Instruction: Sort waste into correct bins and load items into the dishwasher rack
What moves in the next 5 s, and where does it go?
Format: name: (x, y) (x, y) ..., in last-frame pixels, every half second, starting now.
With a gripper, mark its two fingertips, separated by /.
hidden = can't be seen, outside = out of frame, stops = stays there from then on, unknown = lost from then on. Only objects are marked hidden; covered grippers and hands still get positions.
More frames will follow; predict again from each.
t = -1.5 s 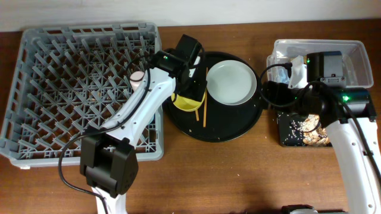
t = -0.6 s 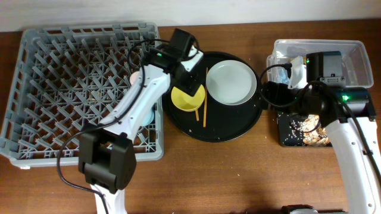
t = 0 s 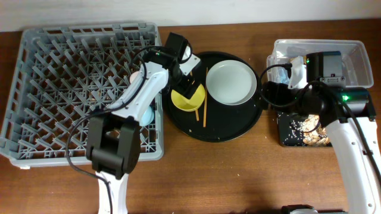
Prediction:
yellow bowl: (188, 97) (189, 98) (190, 99) (148, 38) (122, 21) (126, 35) (134, 43) (140, 51) hidden hidden (143, 55)
robot's left gripper: (174, 78)/(194, 91) (172, 82)/(180, 87) (180, 92)/(180, 92) (138, 26)/(138, 26) (115, 30)/(115, 30) (118, 34)/(118, 34) (128, 40)/(131, 41) (137, 51)/(151, 57) (144, 38)/(170, 45) (168, 65)/(190, 69) (185, 82)/(199, 82)

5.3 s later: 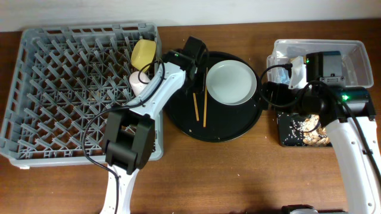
wooden chopstick: (194, 92) (194, 92) (194, 92) (194, 92) (193, 92) (168, 81) (117, 80) (117, 99) (117, 102) stops
robot's left gripper: (187, 87)/(198, 87) (193, 85)/(200, 86) (191, 90)/(198, 90) (192, 92)/(197, 91) (193, 92)/(194, 92) (182, 74)/(182, 74) (104, 75)/(104, 75) (107, 88)/(121, 87) (167, 79)/(183, 81) (195, 96)/(204, 98) (199, 97)/(207, 97)

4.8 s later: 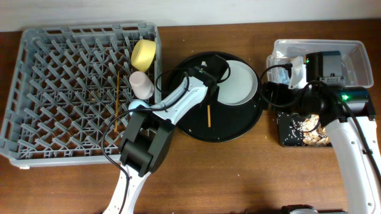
wooden chopstick: (208, 97) (207, 97) (202, 93) (179, 78) (154, 89) (130, 100) stops
robot's left gripper: (198, 95)/(206, 97) (206, 101)/(214, 101) (208, 103)/(210, 102) (166, 65)/(166, 65) (115, 88)/(115, 88) (122, 81)/(138, 80) (192, 69)/(208, 71) (201, 89)/(214, 90) (207, 89)/(213, 90) (210, 88)/(211, 88) (209, 85)/(209, 85)

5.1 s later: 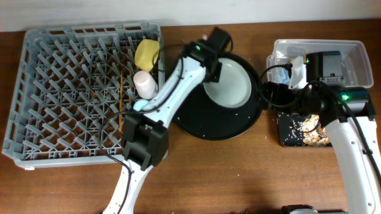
pale grey plate: (227, 83) (141, 48) (109, 37) (113, 41) (116, 45) stops
robot's left gripper: (204, 76)/(204, 76) (94, 14)/(94, 14) (86, 31)/(86, 31) (88, 32)/(109, 36) (67, 13)/(108, 17) (74, 24)/(116, 28) (75, 24)/(116, 28) (75, 24)/(116, 28) (75, 24)/(116, 28) (47, 28)/(90, 28) (16, 29)/(73, 29)
robot's right gripper: (256, 97)/(284, 103) (256, 97)/(284, 103) (256, 97)/(284, 103) (256, 97)/(284, 103) (256, 97)/(284, 103) (258, 97)/(287, 102) (283, 108)/(320, 104) (267, 125)/(300, 120) (262, 131)/(293, 127) stops

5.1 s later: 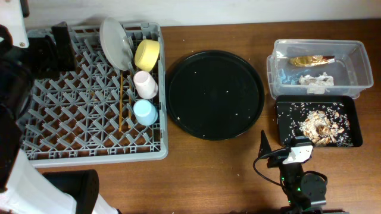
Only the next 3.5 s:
robot's left gripper: (11, 32)/(70, 31) (68, 86)/(110, 87) (96, 132)/(130, 133) (99, 135)/(132, 137) stops

